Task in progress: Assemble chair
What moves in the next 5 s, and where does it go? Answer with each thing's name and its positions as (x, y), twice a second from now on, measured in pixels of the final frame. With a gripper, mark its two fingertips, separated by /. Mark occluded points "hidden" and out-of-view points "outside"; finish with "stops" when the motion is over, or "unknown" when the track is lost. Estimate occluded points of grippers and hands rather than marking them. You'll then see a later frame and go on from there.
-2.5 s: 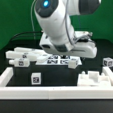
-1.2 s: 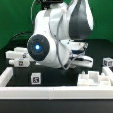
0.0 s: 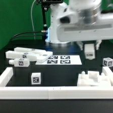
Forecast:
white chair leg: (90, 51) (103, 52) (110, 57) (107, 63) (109, 66) (107, 69) (108, 72) (109, 72) stops
gripper: (83, 51)/(91, 50) (97, 47)/(106, 46) (105, 52)/outside (102, 58)/(112, 57) (105, 60)/outside (103, 63)/(112, 63) (103, 67)/(112, 66) (104, 68)/outside (102, 69)/outside (102, 69)/outside (105, 69)/outside

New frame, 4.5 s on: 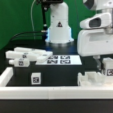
white chair leg: (108, 72) (109, 72) (109, 72) (109, 73) (109, 73) (109, 73) (109, 74) stops
gripper: (102, 69)/outside (105, 69)/outside (107, 68)/outside (103, 68)/outside (100, 70)/outside (102, 71)/outside (105, 71)/outside (105, 70)/(112, 73) (103, 68)/outside (101, 70)/outside (105, 70)/outside

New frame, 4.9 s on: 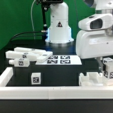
gripper: (104, 71)/outside (106, 69)/outside (105, 68)/outside (105, 68)/(109, 72) (105, 66)/outside (100, 69)/outside (105, 69)/outside (108, 67)/outside (111, 67)/outside (103, 68)/outside (101, 70)/outside

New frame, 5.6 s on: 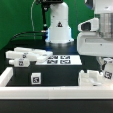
gripper: (106, 70)/outside (107, 70)/outside (109, 70)/(112, 74) (110, 69)/(112, 75) (109, 58)/outside (106, 59)/(112, 65) (88, 56)/(99, 59) (82, 58)/(99, 59) (63, 58)/(81, 56) (52, 59)/(71, 55) (41, 57)/(58, 53)

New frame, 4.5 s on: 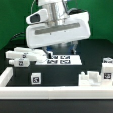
white chair leg: (20, 63) (20, 63) (20, 63) (20, 63) (20, 63) (20, 63) (20, 62) (23, 62) (31, 63) (55, 61) (55, 63)
gripper: (52, 59)/(71, 55) (41, 57)/(58, 53) (30, 58)/(43, 54) (27, 57)/(37, 53) (22, 61)/(32, 56) (20, 61)/(30, 56) (15, 63)/(25, 57) (17, 62)/(22, 59) (25, 62)/(31, 60) (50, 59)/(57, 59) (52, 61)/(58, 61)

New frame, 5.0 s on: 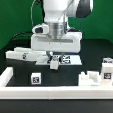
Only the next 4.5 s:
white chair leg: (55, 63) (55, 65) (55, 65) (55, 65) (56, 64) (57, 61) (58, 58) (63, 46) (67, 49) (69, 51)
gripper: (52, 61)/(58, 61) (48, 60)/(61, 61) (41, 60)/(57, 62) (45, 60)/(60, 62) (44, 61)/(59, 64) (48, 64)/(61, 67) (53, 62)/(59, 63) (58, 47)/(66, 47) (63, 48)/(71, 48) (66, 50)/(75, 50)

